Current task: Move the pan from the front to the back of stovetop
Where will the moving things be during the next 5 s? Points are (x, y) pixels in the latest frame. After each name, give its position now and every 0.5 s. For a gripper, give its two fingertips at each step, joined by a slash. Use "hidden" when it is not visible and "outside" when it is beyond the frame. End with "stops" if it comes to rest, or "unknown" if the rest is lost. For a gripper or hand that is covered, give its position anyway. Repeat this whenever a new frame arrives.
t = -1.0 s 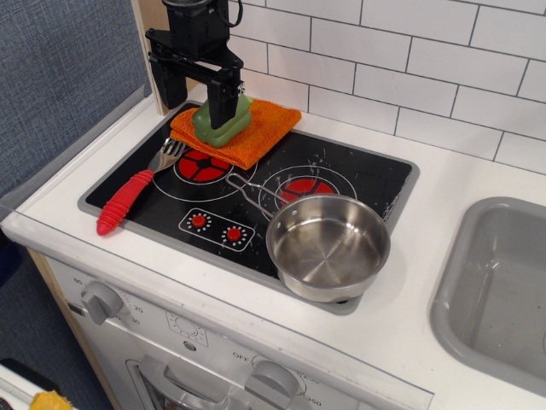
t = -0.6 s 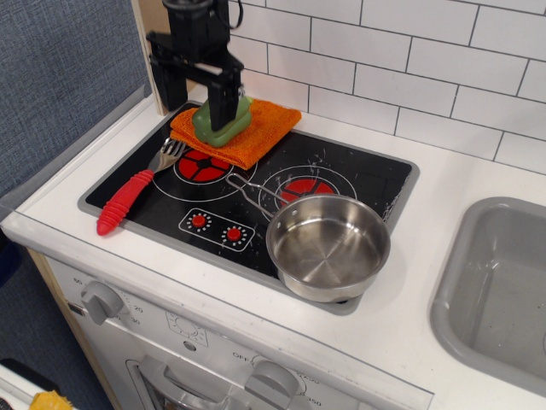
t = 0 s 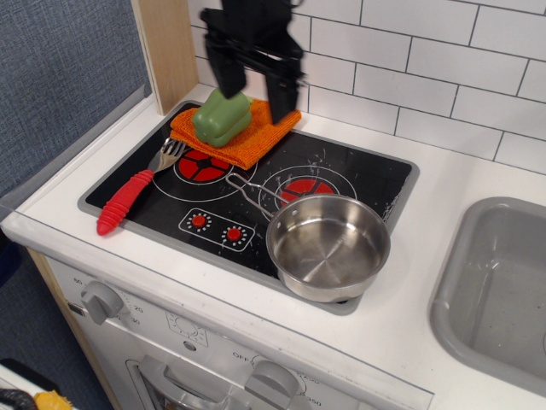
small steel pan: (326, 246) (326, 246) (326, 246) (327, 247) (334, 250) (339, 245) (361, 236) (398, 165) (383, 132) (369, 148) (355, 164)
black robot gripper: (231, 97)/(280, 121) (290, 171)/(339, 212) (338, 257)/(387, 307) (349, 281)/(390, 328) (358, 289)/(375, 313) (360, 280)/(375, 305) (382, 268)/(397, 293) (428, 192)/(441, 217) (410, 158)/(421, 179) (392, 173)/(402, 193) (374, 188)/(384, 208)

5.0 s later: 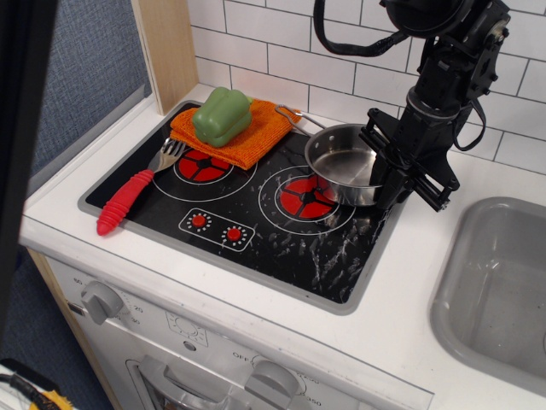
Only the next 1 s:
black robot gripper: (374, 188)/(384, 208) (366, 179)/(394, 206) (355, 129)/(409, 161)

